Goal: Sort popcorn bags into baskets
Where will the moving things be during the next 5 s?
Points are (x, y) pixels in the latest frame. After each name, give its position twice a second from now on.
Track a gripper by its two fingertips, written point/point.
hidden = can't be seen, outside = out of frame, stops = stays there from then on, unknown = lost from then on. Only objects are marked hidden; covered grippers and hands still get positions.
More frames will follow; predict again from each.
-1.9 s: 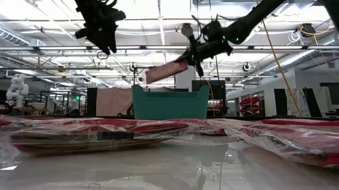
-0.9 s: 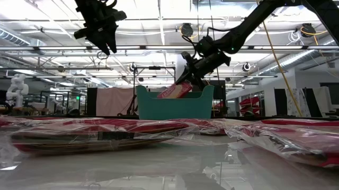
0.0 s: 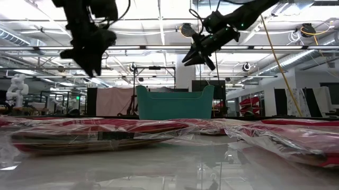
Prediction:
red popcorn bag: (65, 125) (65, 125) (65, 125) (65, 124) (66, 124) (82, 113) (112, 84) (120, 55) (136, 42) (165, 40) (162, 45)
robot's left gripper: (92, 79)/(98, 76) (60, 95)/(67, 87) (47, 91)/(36, 83) (30, 125)/(4, 133) (39, 129)/(25, 134) (68, 111)/(68, 111) (99, 49)/(99, 49) (121, 19)/(121, 19) (141, 12)/(141, 12) (167, 13)/(167, 13) (162, 24)/(162, 24)
robot's right gripper: (182, 62)/(184, 65) (176, 49)/(178, 52) (168, 34)/(169, 39) (170, 28)/(171, 34) (173, 30)/(174, 36) (173, 30)/(174, 36) (170, 27)/(171, 33) (179, 17)/(180, 22) (198, 6)/(198, 11) (202, 11)/(202, 13) (204, 25)/(204, 26)

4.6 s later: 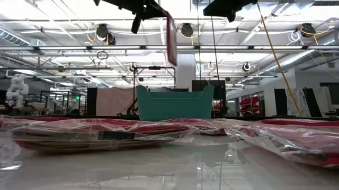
red popcorn bag: (172, 40) (159, 46) (158, 47) (158, 48) (160, 46) (161, 45) (161, 44) (160, 43) (160, 45) (161, 30) (173, 19)
robot's left gripper: (168, 15)/(168, 15) (160, 25)/(160, 25) (160, 26)/(160, 26) (159, 27)/(159, 27) (162, 25)/(162, 25) (163, 23)/(163, 23) (164, 21)/(164, 21) (163, 21)/(163, 21) (162, 23)/(162, 23) (163, 7)/(163, 7) outside
robot's right gripper: (203, 13)/(203, 14) (207, 34)/(207, 35) (263, 125)/(261, 124) (252, 111)/(251, 111) (248, 105)/(247, 105) (247, 105)/(247, 105) (230, 65)/(229, 66) (215, 15)/(215, 16) outside (204, 13)/(204, 14) (183, 25)/(185, 36)

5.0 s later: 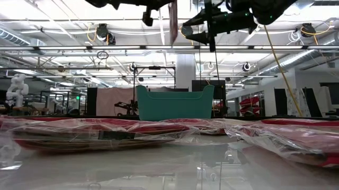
red popcorn bag: (173, 19) (182, 15) (180, 10) (181, 9) (182, 4) (182, 1) (181, 1) (179, 0) (175, 0) (176, 0) (179, 1)
robot's right gripper: (183, 25)/(185, 36) (182, 21)/(182, 38) (186, 14)/(181, 31) (188, 9)/(184, 23) (186, 11)/(181, 29) (188, 1)/(181, 17) (186, 6)/(181, 18) (183, 8)/(176, 24) outside/(176, 9) outside/(172, 15) outside/(176, 5)

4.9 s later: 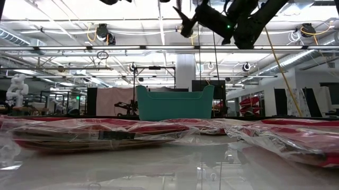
red popcorn bag: (179, 0) (183, 4) (186, 13) (183, 45) (174, 72) (170, 85) (167, 96) hidden hidden hidden hidden
red popcorn bag: (100, 136) (100, 136) (100, 136) (100, 136) (100, 136) (100, 136) (100, 136) (100, 136) (100, 136) (92, 135) (118, 120)
robot's left gripper: outside outside outside (136, 40)/(144, 31) (124, 55)/(132, 47) (122, 47)/(130, 36) (116, 43)/(123, 32) (77, 67)/(83, 52) (60, 91)/(64, 65) (68, 135)/(66, 127) (97, 115)/(96, 115)
robot's right gripper: outside/(173, 7) outside/(185, 2) (188, 18)/(188, 19) (187, 45)/(187, 46) (177, 74)/(178, 75) (174, 87)/(176, 89) (174, 66)/(179, 74) (186, 20)/(189, 32) outside/(204, 14) outside/(205, 7) outside/(204, 10)

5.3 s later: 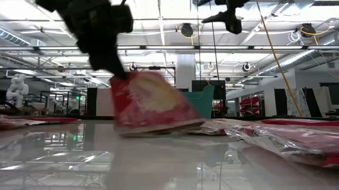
red popcorn bag: (151, 105) (160, 81) (167, 65) (168, 65) (168, 65) (158, 51) (158, 44) (166, 54) (174, 70) (167, 83) (166, 90)
robot's left gripper: (124, 78)/(124, 78) (141, 51)/(141, 51) (149, 37)/(149, 37) (150, 39)/(150, 39) (155, 39)/(155, 38) (139, 32)/(145, 27) (126, 33)/(132, 27) (123, 34)/(129, 30) (124, 34)/(130, 28) (126, 31)/(132, 25) (123, 34)/(129, 28)
robot's right gripper: (198, 7)/(203, 22) (180, 3)/(184, 20) (164, 16)/(167, 36) (160, 32)/(162, 42) (165, 45)/(166, 45) (163, 37)/(163, 37) (167, 33)/(167, 33) (175, 43)/(175, 43) (182, 58)/(182, 58) (177, 70)/(177, 70) (173, 80)/(174, 81)

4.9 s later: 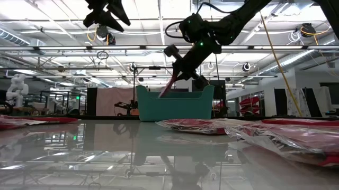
red popcorn bag: (42, 121) (42, 121) (42, 121) (42, 121) (42, 121) (42, 121) (40, 121) (51, 110) (90, 85) (130, 61) (159, 77)
robot's left gripper: (124, 32)/(130, 26) (115, 40)/(121, 35) (88, 52)/(95, 49) (70, 79)/(77, 78) (64, 110)/(74, 112) (71, 121)/(77, 124) (73, 123)/(73, 123) (92, 100)/(92, 100) (119, 63)/(119, 63) (137, 33)/(137, 33) (155, 20)/(155, 20)
robot's right gripper: (173, 80)/(174, 81) (166, 77)/(172, 84) (175, 67)/(183, 74) (179, 48)/(186, 55) (175, 43)/(182, 52) (180, 41)/(186, 50) (181, 39)/(187, 48) (187, 30)/(192, 39) (194, 27)/(199, 37) stops

